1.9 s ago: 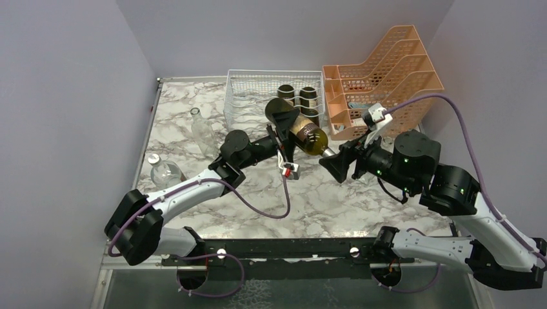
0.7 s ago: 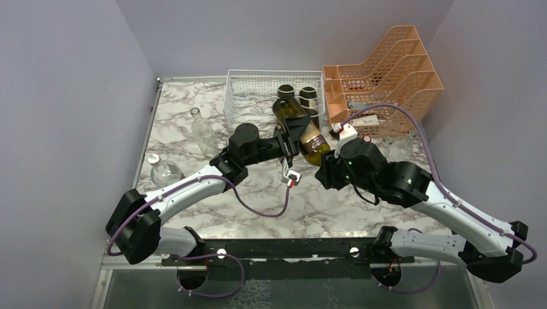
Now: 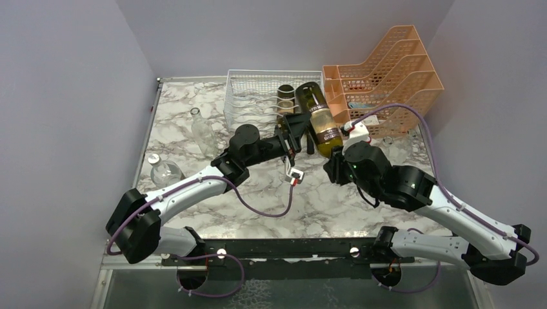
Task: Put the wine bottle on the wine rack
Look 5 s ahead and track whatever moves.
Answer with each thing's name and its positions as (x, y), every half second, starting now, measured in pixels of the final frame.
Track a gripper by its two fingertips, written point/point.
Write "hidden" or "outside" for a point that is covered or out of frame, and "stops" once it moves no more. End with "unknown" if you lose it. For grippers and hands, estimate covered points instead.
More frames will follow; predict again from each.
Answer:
green wine bottle with brown label: (320, 121) (334, 115) (305, 135) (266, 149) (262, 155) (260, 149) (259, 141) (256, 126) (260, 117) (263, 113) (263, 112)
robot's left gripper: (312, 115)/(306, 128) (300, 92)/(306, 115) (249, 47)/(284, 67) (242, 81)/(274, 92) (230, 95)/(262, 104) (231, 97)/(263, 107) stops
robot's right gripper: (326, 165)/(333, 163) (332, 160)/(340, 159) (309, 176)/(316, 175) (276, 185)/(283, 184) (271, 190)/(277, 189) (265, 180)/(271, 179) (264, 172)/(270, 171) (256, 157)/(262, 158) (257, 145)/(263, 146) (256, 138)/(262, 140) (253, 128)/(265, 131)

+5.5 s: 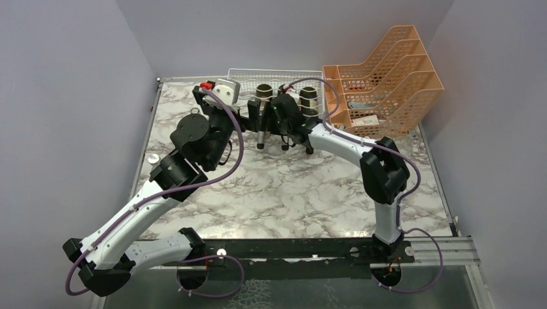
clear glass bottle: (203, 134) hidden (203, 134) (204, 134) (209, 137) (230, 145) (265, 152) (287, 156) (292, 154) (295, 150) (299, 145)
robot's left gripper: (226, 90)/(259, 99) (204, 79)/(241, 87) (175, 79)/(215, 84) (176, 80)/(216, 85) (175, 81)/(215, 86) (188, 90)/(225, 96) (225, 123)/(254, 135) (265, 149)/(284, 168) (281, 153)/(296, 173) (287, 151)/(296, 164) (293, 136)/(297, 151)
robot's right gripper: (259, 124)/(274, 127) (234, 129)/(247, 124) (195, 124)/(208, 113) (187, 120)/(195, 111) (189, 118)/(193, 113) (217, 126)/(222, 121) (258, 122)/(264, 119) (290, 127)/(297, 125) (293, 129)/(300, 127) (298, 130)/(307, 128) (319, 141)/(339, 133)

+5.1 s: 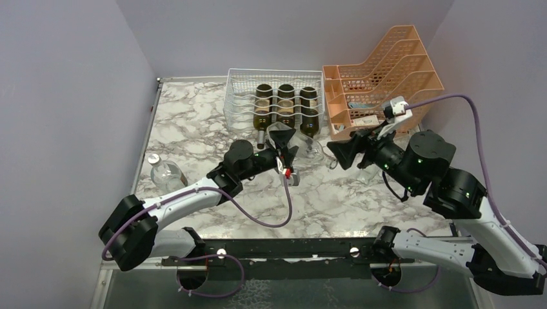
clear glass bottle: (299, 144) (304, 135) (305, 133) (309, 133) (332, 125) (322, 137) (313, 148) (297, 151) (275, 158) (262, 152) (249, 147)
robot's left gripper: (297, 132)/(299, 147) (310, 123)/(309, 135) (314, 128)/(310, 139) (313, 121)/(309, 141) (293, 114)/(300, 140) (237, 84)/(263, 93) (220, 98)/(231, 97) (224, 107)/(225, 107) (223, 120)/(224, 120) (207, 125)/(226, 122) (194, 108)/(219, 105)
robot's right gripper: (328, 142)/(348, 133) (316, 153)/(337, 143) (308, 162)/(323, 155) (313, 156)/(329, 150) (328, 147)/(345, 144) (324, 156)/(340, 155) (310, 166)/(326, 163) (304, 166)/(320, 163) (277, 176)/(290, 171) (252, 175)/(265, 170) (239, 160)/(252, 158)

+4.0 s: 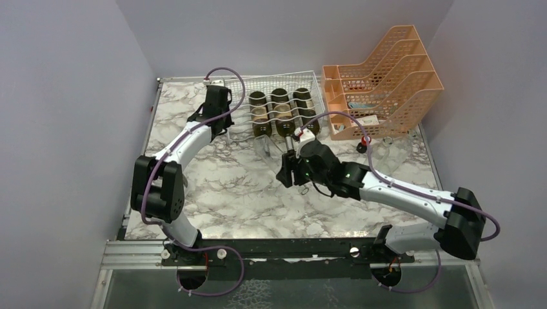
clear glass bottle: (274, 158) (262, 152) (249, 147) (238, 135) (235, 123) stops
robot's left gripper: (223, 120)/(224, 120) (207, 125)/(226, 122) (194, 108)/(219, 105) (197, 113)/(222, 112) (198, 115)/(224, 115) (200, 116)/(225, 116) (200, 116)/(226, 116) (196, 109)/(224, 110) (202, 107)/(229, 109) (212, 111)/(237, 114) (213, 111)/(238, 114)
robot's right gripper: (278, 176)/(291, 170) (252, 175)/(265, 171) (239, 161)/(252, 158) (230, 147)/(244, 146) (230, 138)/(244, 138) (232, 135)/(245, 135) (229, 135)/(249, 134) (238, 136)/(257, 135) (284, 112)/(306, 111) (318, 140)/(325, 139) (317, 158)/(319, 158)

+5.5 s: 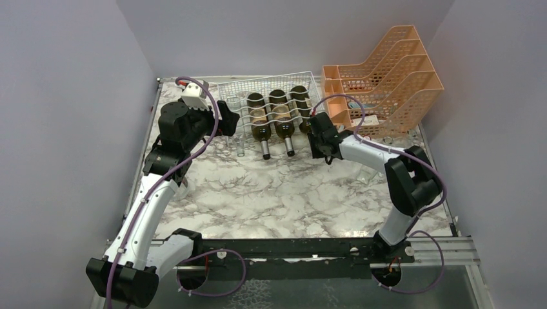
clear glass bottle: (373, 163) (373, 163) (373, 163) (373, 163) (371, 163) (349, 163) (325, 164) (309, 163) (303, 162) (312, 161) (314, 153)
robot's left gripper: (213, 111)/(238, 114) (213, 111)/(238, 115) (216, 112)/(240, 116) (218, 112)/(242, 116) (224, 110)/(247, 115) (273, 130)/(291, 143) (302, 155)/(314, 174) (310, 159)/(320, 178) (311, 161)/(318, 177) (308, 155)/(312, 173) (313, 139)/(312, 154)
robot's right gripper: (315, 153)/(319, 152) (317, 145)/(325, 144) (354, 121)/(376, 125) (374, 130)/(397, 138) (380, 139)/(388, 142) (357, 133)/(365, 133) (331, 140)/(337, 137) (321, 141)/(327, 139) (322, 142)/(327, 139) (327, 138)/(342, 130) (321, 148)/(337, 136)

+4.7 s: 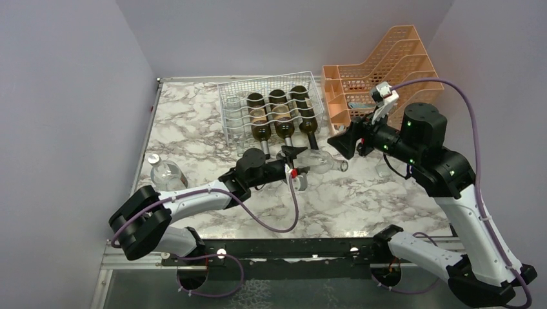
clear glass bottle: (316, 161) (313, 149) (311, 141) (313, 135) (327, 114) (316, 113) (305, 101) (303, 97) stops
robot's left gripper: (308, 149)/(311, 167) (315, 134)/(313, 148) (316, 134)/(312, 147) (317, 126)/(311, 146) (301, 122)/(304, 146) (249, 111)/(278, 123) (246, 125)/(273, 134) (244, 125)/(272, 134) (247, 127)/(274, 137) stops
robot's right gripper: (329, 139)/(345, 129) (318, 154)/(334, 143) (315, 164)/(326, 156) (318, 158)/(330, 151) (324, 137)/(338, 133) (315, 133)/(330, 130) (301, 117)/(316, 115) (299, 110)/(313, 109) (299, 109)/(313, 108) (296, 109)/(314, 107) (313, 95)/(334, 94)

